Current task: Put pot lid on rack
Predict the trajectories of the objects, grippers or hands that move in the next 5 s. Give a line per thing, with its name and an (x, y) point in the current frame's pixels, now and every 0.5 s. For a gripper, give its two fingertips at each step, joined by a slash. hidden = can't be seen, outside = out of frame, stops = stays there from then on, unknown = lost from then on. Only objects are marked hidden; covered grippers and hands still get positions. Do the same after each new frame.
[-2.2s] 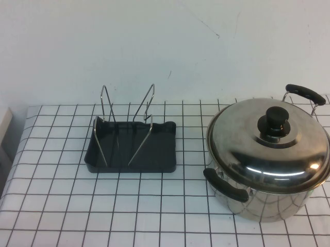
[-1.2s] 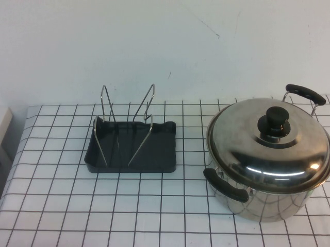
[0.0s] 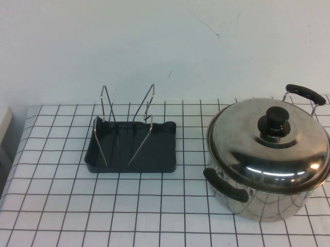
steel pot lid with black knob: (269, 143) (269, 143) (269, 143) (269, 143) (270, 142) (272, 139) (255, 109) (171, 137) (95, 181) (66, 183) (54, 167)
robot's left gripper: outside outside outside outside outside outside outside (32, 206)/(10, 205) (42, 214)/(7, 217) (25, 209)/(21, 209) (38, 128)/(37, 128)
robot's right gripper: outside outside (309, 104)/(309, 104) (267, 114)/(286, 97) (254, 117)/(272, 99) (255, 114)/(265, 103) (266, 72)/(278, 57) (156, 120)/(165, 80) (92, 166)/(101, 130) (89, 168)/(98, 132) (142, 98)/(155, 48)

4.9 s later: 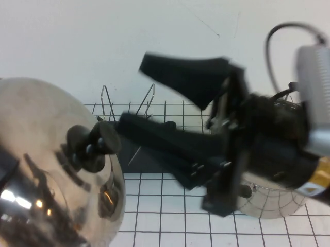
steel pot lid with black knob: (49, 172) (73, 145) (96, 118) (116, 98) (120, 103) (124, 109) stops
robot's left gripper: (8, 150)/(7, 150) (102, 62)/(103, 61) (122, 62)/(123, 61) (129, 71)/(130, 70) (133, 75)/(134, 74) (137, 83)/(139, 82) (128, 97)/(148, 85) (100, 60)/(124, 52) outside outside (46, 108)/(46, 108)
robot's right gripper: (121, 113)/(140, 55) (238, 112)/(239, 110) (321, 191)/(321, 189) (301, 196)/(301, 196) (302, 196)/(302, 195) (302, 196)/(302, 195) (302, 195)/(302, 194) (307, 176)/(308, 176) outside outside outside

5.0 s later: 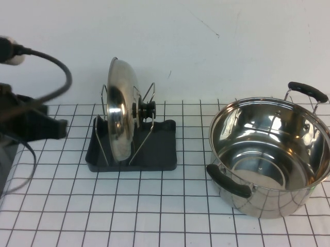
robot's left gripper: (46, 108)/(46, 108) (73, 172)/(73, 172) (69, 204)/(69, 204) (27, 200)/(27, 200) outside outside outside outside stops

